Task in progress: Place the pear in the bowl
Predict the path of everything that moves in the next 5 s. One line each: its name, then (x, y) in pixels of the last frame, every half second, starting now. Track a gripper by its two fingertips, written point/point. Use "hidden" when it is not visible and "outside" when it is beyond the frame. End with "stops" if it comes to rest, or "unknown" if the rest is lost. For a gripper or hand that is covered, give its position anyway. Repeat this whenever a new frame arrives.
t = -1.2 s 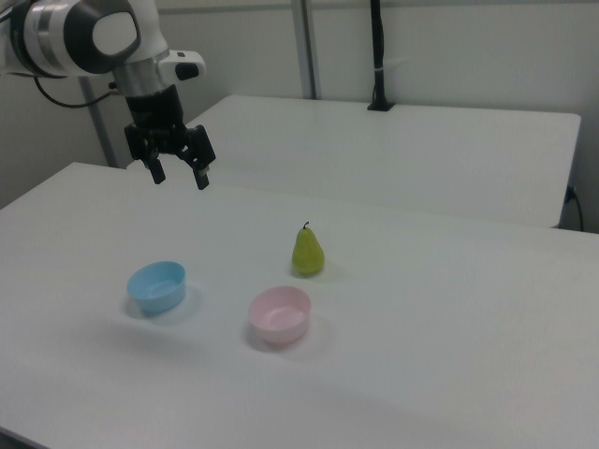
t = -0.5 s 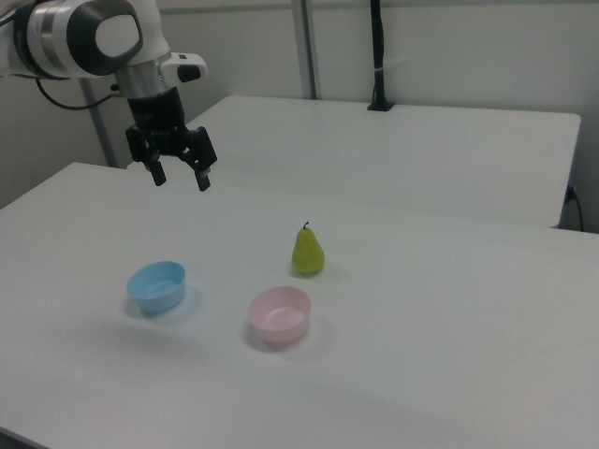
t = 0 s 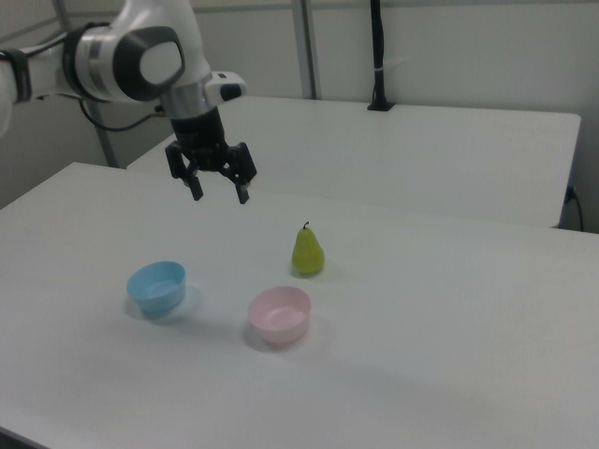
green pear: (308, 253) (308, 253) (308, 253) (308, 253) (309, 245) (309, 238) (296, 249) (283, 260) (277, 290) (276, 304) (276, 307)
gripper: (243, 201)/(201, 198) (294, 223)/(255, 219) (316, 240)/(278, 236) (325, 254)/(289, 251) (324, 257)/(297, 255) (324, 241)/(298, 239) (312, 234)/(285, 231) (298, 267)/(269, 262) (291, 296)/(263, 291) (292, 315)/(263, 310) (303, 294)/(263, 287)

